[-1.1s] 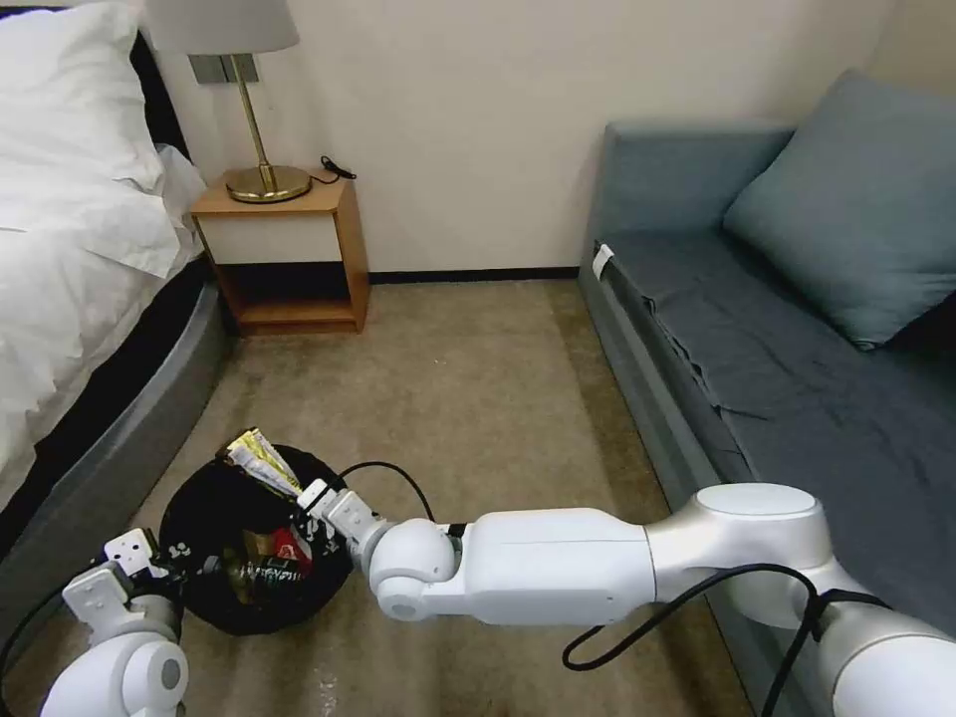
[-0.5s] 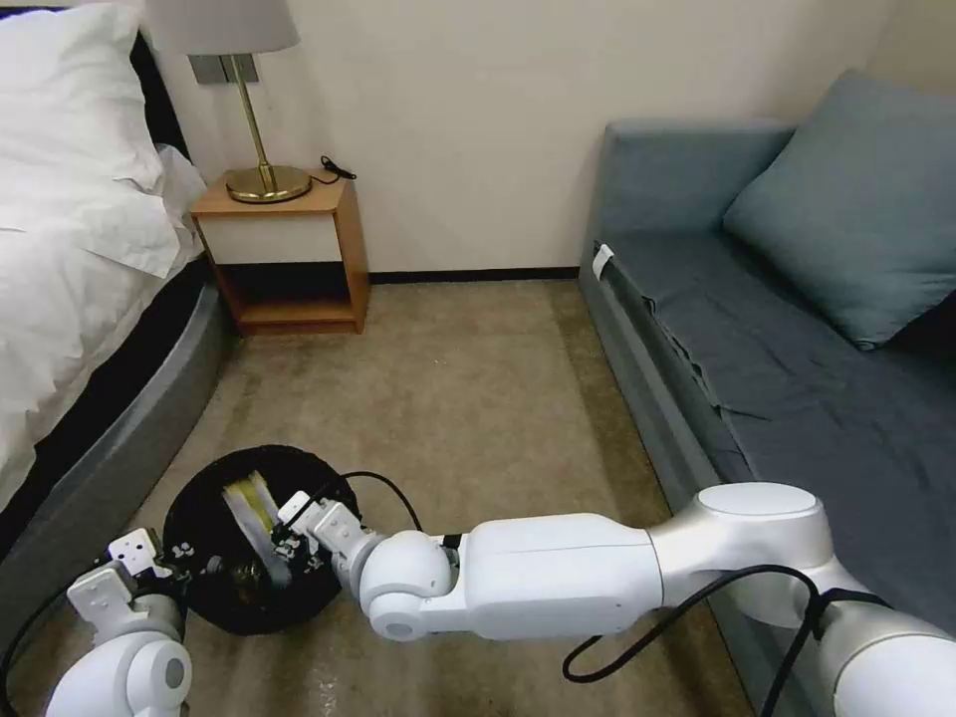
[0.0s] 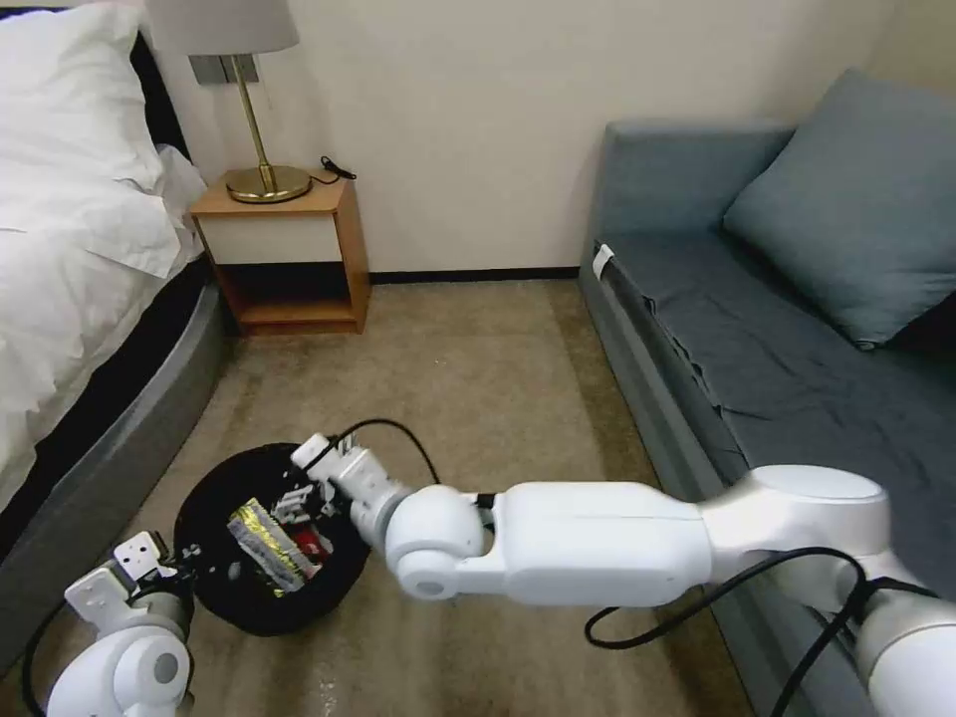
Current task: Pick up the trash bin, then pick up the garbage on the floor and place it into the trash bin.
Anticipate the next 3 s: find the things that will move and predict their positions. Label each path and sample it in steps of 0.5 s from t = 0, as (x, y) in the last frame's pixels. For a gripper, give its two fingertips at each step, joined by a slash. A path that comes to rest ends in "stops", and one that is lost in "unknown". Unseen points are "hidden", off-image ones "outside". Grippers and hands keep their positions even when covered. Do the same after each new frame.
trash bin with black liner: (272, 539) (293, 551) (297, 552) stops
yellow and silver wrapper: (272, 547) (288, 554) (294, 556) stops
robot's left gripper: (191, 545)/(192, 544) (217, 567)/(219, 565) (226, 567)/(228, 564) (197, 553)/(232, 528) (199, 463)/(267, 455) (227, 454)/(299, 457) (214, 462)/(291, 461)
robot's right gripper: (324, 445)/(271, 496) (375, 408)/(319, 453) (433, 386)/(376, 424) (460, 379)/(403, 411) (564, 314)/(495, 331) (767, 355)/(670, 347) (715, 414)/(624, 409)

